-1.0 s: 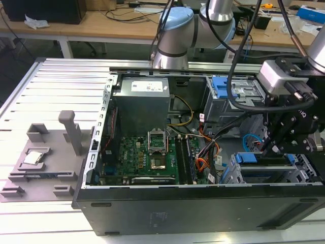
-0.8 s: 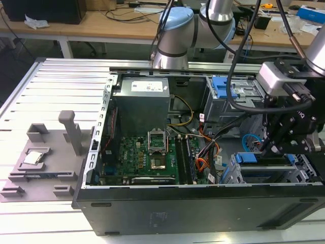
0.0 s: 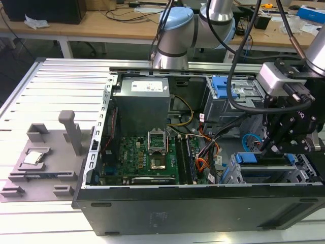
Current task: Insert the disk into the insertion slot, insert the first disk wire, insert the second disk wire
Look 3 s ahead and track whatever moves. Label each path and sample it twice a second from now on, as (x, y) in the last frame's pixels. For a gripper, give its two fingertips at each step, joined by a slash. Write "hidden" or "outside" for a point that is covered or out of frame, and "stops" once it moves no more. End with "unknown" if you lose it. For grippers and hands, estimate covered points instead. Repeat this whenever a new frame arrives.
gripper: (263, 149)/(265, 152) (263, 151)/(265, 154) (262, 153)/(264, 155) (262, 150)/(265, 156) (268, 142)/(271, 148) (275, 137)/(275, 138) (275, 136)/(276, 137)

